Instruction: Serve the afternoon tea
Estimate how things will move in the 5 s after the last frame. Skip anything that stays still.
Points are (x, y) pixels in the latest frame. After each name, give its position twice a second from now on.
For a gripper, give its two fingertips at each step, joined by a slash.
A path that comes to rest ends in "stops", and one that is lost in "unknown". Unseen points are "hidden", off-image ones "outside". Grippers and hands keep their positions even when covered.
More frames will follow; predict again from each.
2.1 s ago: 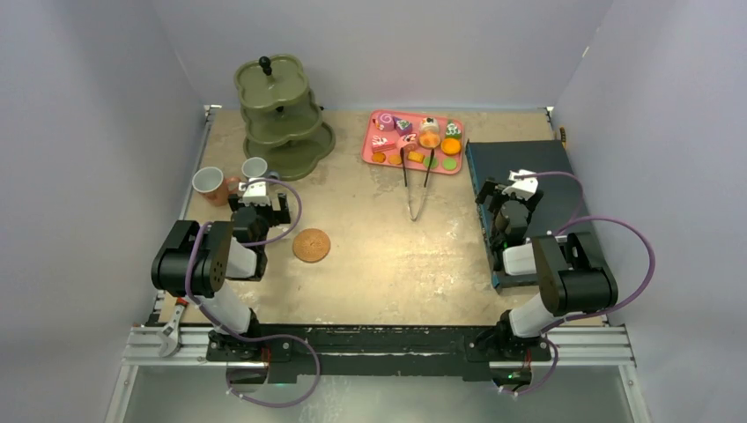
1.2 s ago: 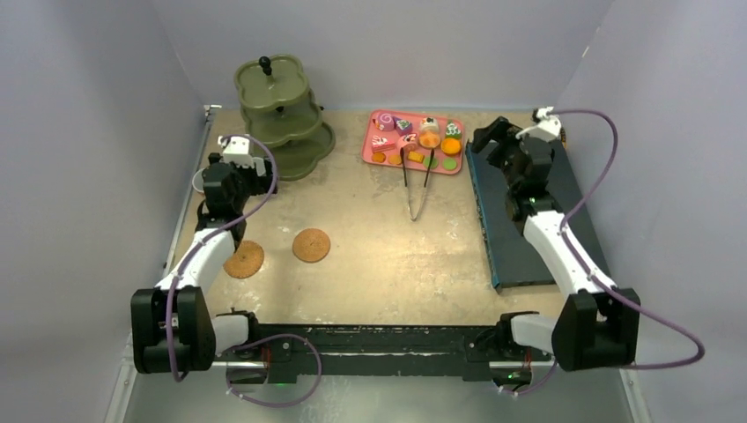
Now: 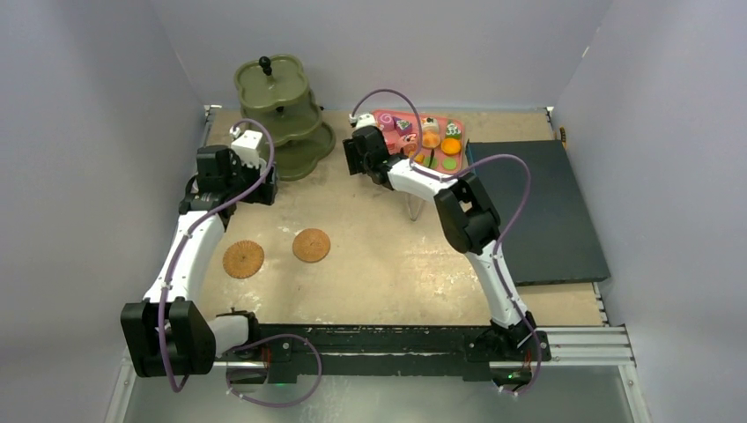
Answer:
green three-tier stand: (282, 122) (282, 122) (282, 122) (282, 122) (282, 122) (282, 122) (282, 122) (282, 122) (282, 122) (295, 122) (324, 129)
pink pastry tray: (413, 143) (413, 143) (413, 143) (416, 152) (417, 175) (414, 205) (411, 218) stops
black-tipped metal tongs: (417, 182) (417, 182) (417, 182) (418, 195) (416, 225) (414, 263) (413, 279) stops
pink cake slice: (407, 143) (407, 143) (407, 143) (410, 153) (409, 177) (406, 208) (404, 221) hidden hidden hidden hidden
purple cake slice: (403, 126) (403, 126) (403, 126) (405, 136) (404, 161) (401, 190) (399, 202) (398, 203) hidden hidden (398, 203)
pink swirl roll cake: (384, 122) (384, 122) (384, 122) (386, 132) (385, 155) (381, 184) (377, 196) hidden (377, 197) stops
white cake piece: (428, 126) (428, 126) (428, 126) (432, 136) (432, 161) (431, 190) (428, 201) (427, 202) (427, 202) (427, 202) hidden
robot's left gripper: (248, 182)/(276, 188) (250, 181)/(276, 188) (249, 178)/(275, 185) (248, 175)/(274, 182) (247, 174)/(272, 181) (247, 173)/(272, 180) (241, 117)/(269, 123) (252, 66)/(277, 68) (269, 72)/(283, 72) (275, 67)/(283, 67) (326, 80)/(334, 82)
robot's right gripper: (355, 162)/(374, 157) (350, 160)/(368, 154) (360, 159)/(364, 158) (363, 170)/(365, 169) (359, 194)/(361, 194) (354, 226)/(355, 226) (343, 242)/(359, 235) (339, 222)/(359, 214) (353, 229)/(373, 221) (360, 231)/(380, 225) (382, 231)/(403, 227)

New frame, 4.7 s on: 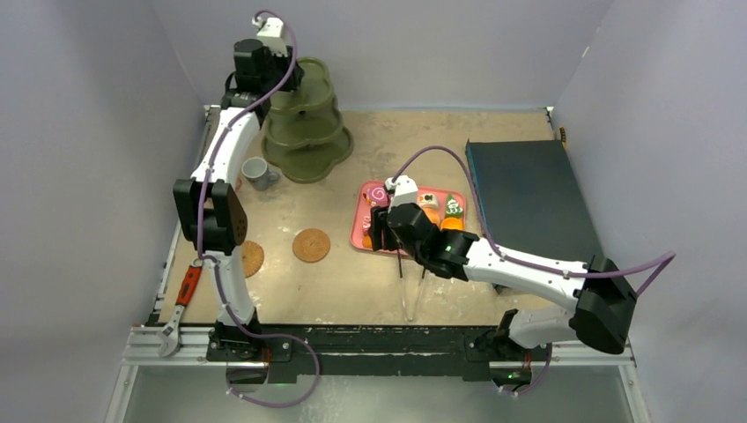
green three-tier stand: (303, 123) (343, 135) stops
black-tipped metal tongs: (412, 282) (412, 282) (412, 282) (412, 278) (392, 259) (367, 250) (363, 244) (354, 230) (356, 173) (365, 131) (367, 128)
robot's left gripper: (296, 70)/(304, 71) (341, 84)/(348, 86) (328, 71)/(352, 81) (314, 76)/(346, 95) (325, 158)/(333, 195) (328, 205)/(322, 243) (326, 218)/(322, 240) (328, 231)/(327, 235) (344, 191)/(344, 193) (330, 144)/(330, 146) (328, 147)/(328, 149)
robot's right gripper: (370, 230)/(389, 224) (391, 235)/(413, 232) (398, 264)/(415, 261) (401, 272)/(402, 272) (380, 259)/(380, 259) (354, 253)/(354, 253) (347, 246)/(347, 246) (346, 251)/(351, 232) (369, 193)/(394, 155) (358, 223)/(379, 194) (356, 163)/(372, 132)

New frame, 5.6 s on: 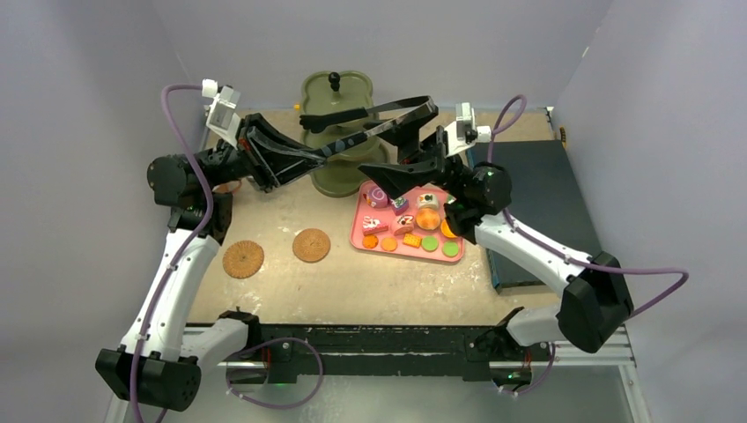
black-tipped metal tongs: (371, 125) (370, 128) (369, 131) (373, 138) (383, 151) (397, 173) (418, 199) (421, 212) (418, 218) (412, 199) (397, 154)
pink cake slice: (404, 223) (404, 223) (404, 223) (404, 223) (404, 223) (404, 223) (404, 223) (404, 223) (403, 223) (391, 205) (373, 160)
robot's left gripper: (325, 154)/(325, 156) (328, 160)/(328, 163) (330, 161)/(330, 164) (330, 162)/(330, 164) (329, 145)/(332, 174) (300, 137)/(327, 158) (272, 157)/(306, 173) stops
robot's right gripper: (361, 162)/(365, 123) (356, 154)/(357, 114) (346, 151)/(347, 117) (343, 151)/(343, 124) (345, 151)/(346, 129) (372, 175)/(388, 157) (397, 204)/(417, 193) (397, 210)/(418, 201) (393, 217)/(413, 207) (395, 208)/(410, 201) (377, 140)/(393, 134)

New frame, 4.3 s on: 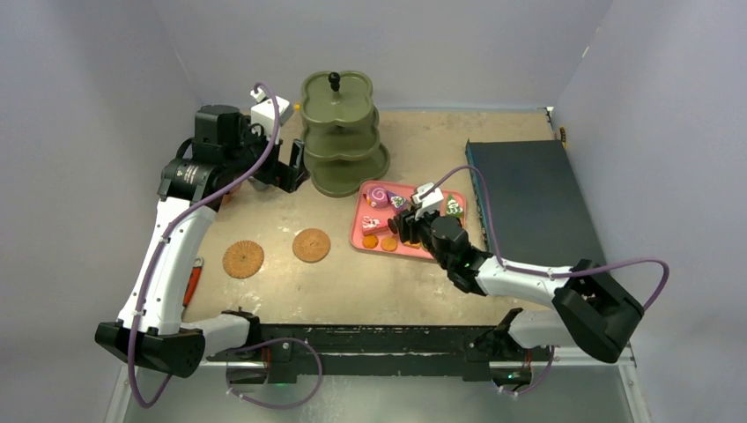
black-tipped metal tongs: (418, 219) (400, 161) (389, 142) (380, 132) (376, 133) (389, 141) (409, 174) (414, 200) (415, 196) (412, 184) (403, 163)
pink cake slice: (399, 223) (375, 168) (369, 146) (360, 137) stops
purple cake slice: (398, 203) (398, 203) (398, 203) (398, 203) (398, 203) (398, 203) (398, 203) (398, 203) (397, 196) (392, 182) (385, 160)
robot's right gripper: (395, 216)/(411, 208) (383, 157)/(399, 150) (373, 136)/(388, 130) (365, 125)/(378, 119) (359, 127)/(377, 120) (364, 131)/(388, 121) (391, 169)/(414, 160) (395, 197)/(417, 189) (396, 199)/(412, 193) (399, 181)/(412, 177) (391, 157)/(403, 154)

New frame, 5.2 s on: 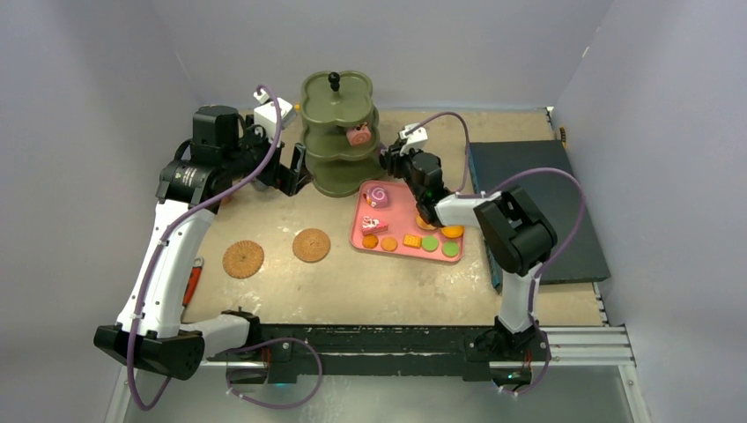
black-tipped metal tongs: (400, 155) (392, 155) (392, 157) (400, 169) (398, 191) (399, 187) (397, 196) (398, 196) (396, 191) (382, 177) (377, 175)
purple cake slice: (383, 153) hidden hidden (371, 160) stops
pink swirl roll cake: (377, 197) (377, 197) (377, 197) (377, 197) (377, 197) (377, 197) (377, 192) (377, 188) (374, 182) (359, 169) (355, 167)
robot's right gripper: (386, 152)/(398, 149) (376, 150)/(388, 146) (372, 153)/(390, 148) (386, 163)/(406, 158) (380, 186)/(400, 180) (383, 181)/(404, 175) (378, 193)/(398, 185) (382, 193)/(394, 188) (381, 184)/(393, 180) (367, 175)/(379, 170) (362, 169)/(373, 165)

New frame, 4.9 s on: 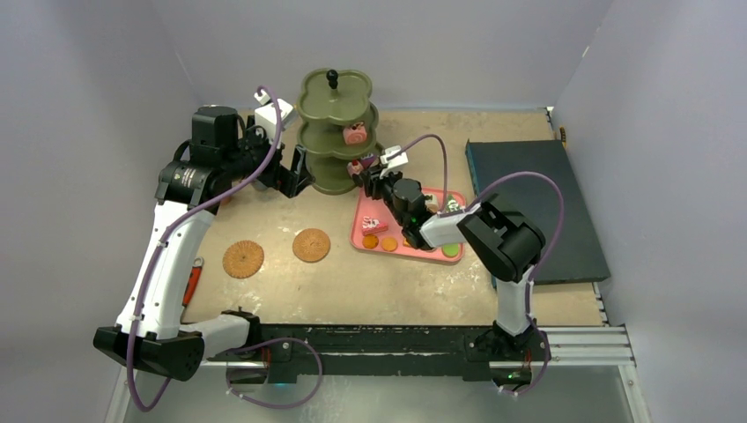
black-tipped metal tongs: (378, 176) (375, 171) (377, 174) (392, 179) (419, 184) (438, 195) (441, 199) (441, 201) (440, 196) (404, 161) (371, 150)
white cake piece: (427, 202) (427, 202) (427, 202) hidden hidden (427, 202) (427, 202) (427, 202) (425, 194) (382, 160) (345, 149)
robot's left gripper: (285, 156)/(314, 178) (285, 156)/(314, 178) (286, 155)/(315, 177) (294, 118)/(322, 137) (322, 89)/(340, 103) (340, 82)/(352, 95) (340, 85)/(346, 90) (330, 91)/(339, 94) (315, 89)/(345, 98) (307, 83)/(339, 97) (308, 84)/(338, 101)
robot's right gripper: (363, 171)/(374, 167) (359, 164)/(370, 161) (359, 167)/(376, 162) (375, 173)/(393, 168) (403, 177)/(424, 173) (426, 190)/(447, 190) (430, 194)/(450, 194) (429, 193)/(450, 194) (430, 194)/(446, 194) (395, 151)/(410, 149) (352, 149)/(366, 144)

